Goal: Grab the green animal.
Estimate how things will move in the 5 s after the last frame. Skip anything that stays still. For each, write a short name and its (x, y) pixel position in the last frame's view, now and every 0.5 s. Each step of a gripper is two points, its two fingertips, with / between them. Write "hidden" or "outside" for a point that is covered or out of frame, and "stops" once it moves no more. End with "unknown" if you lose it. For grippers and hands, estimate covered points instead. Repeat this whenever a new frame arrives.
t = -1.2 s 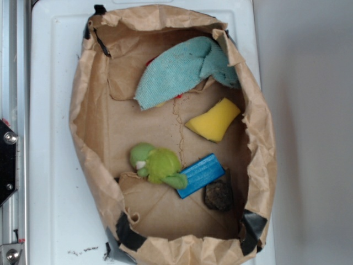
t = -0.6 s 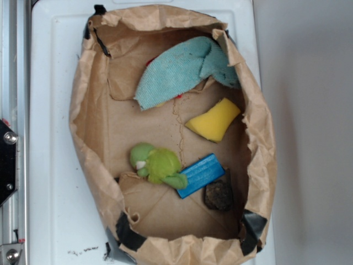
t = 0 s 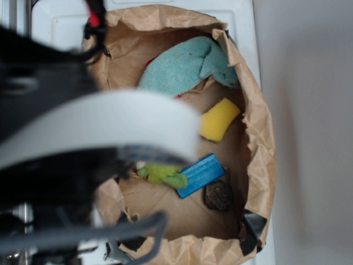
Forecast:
green plush animal: (157, 165) (157, 165) (157, 165) (157, 165) (157, 165) (157, 165) (157, 165) hidden hidden (151, 162) (156, 142)
robot's right gripper: (82, 124)/(87, 211) (143, 102)/(156, 168) (155, 120)/(165, 176) (156, 131)/(163, 187) (149, 135)/(153, 191) (157, 165)/(157, 218) (173, 181)/(174, 233) (172, 192)/(173, 222) (175, 194)/(176, 218) (174, 152)/(179, 177) (181, 125)/(188, 150)

